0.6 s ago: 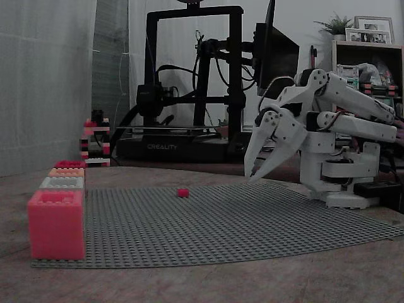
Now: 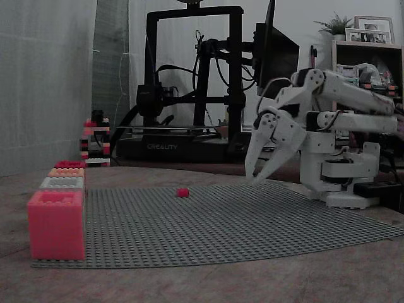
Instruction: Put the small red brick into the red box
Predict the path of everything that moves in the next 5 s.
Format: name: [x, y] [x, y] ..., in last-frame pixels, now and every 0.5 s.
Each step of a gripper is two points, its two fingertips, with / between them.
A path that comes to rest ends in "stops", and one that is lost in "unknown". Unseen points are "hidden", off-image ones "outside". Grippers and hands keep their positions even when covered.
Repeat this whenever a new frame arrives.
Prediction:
small red brick: [183, 193] [183, 193] [183, 193] [183, 193] [183, 193] [182, 191] [158, 175] [104, 147] [77, 148] hidden hidden
gripper: [252, 183]/[252, 183] [215, 159]/[207, 157] [194, 178]/[182, 176] [193, 187]/[182, 186] [189, 191]/[178, 190] [185, 194]/[176, 193] [163, 178]/[157, 177] [99, 147]/[95, 143] [78, 154]/[74, 149] [76, 161]/[68, 151] [104, 121]/[104, 121]

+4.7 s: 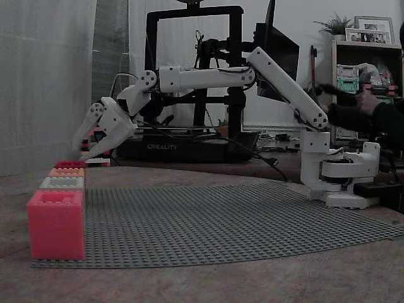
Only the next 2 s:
gripper: [77, 159]/[74, 155] [162, 147]/[162, 147] [242, 181]/[242, 181] [252, 181]/[252, 181] [251, 180]/[251, 180]

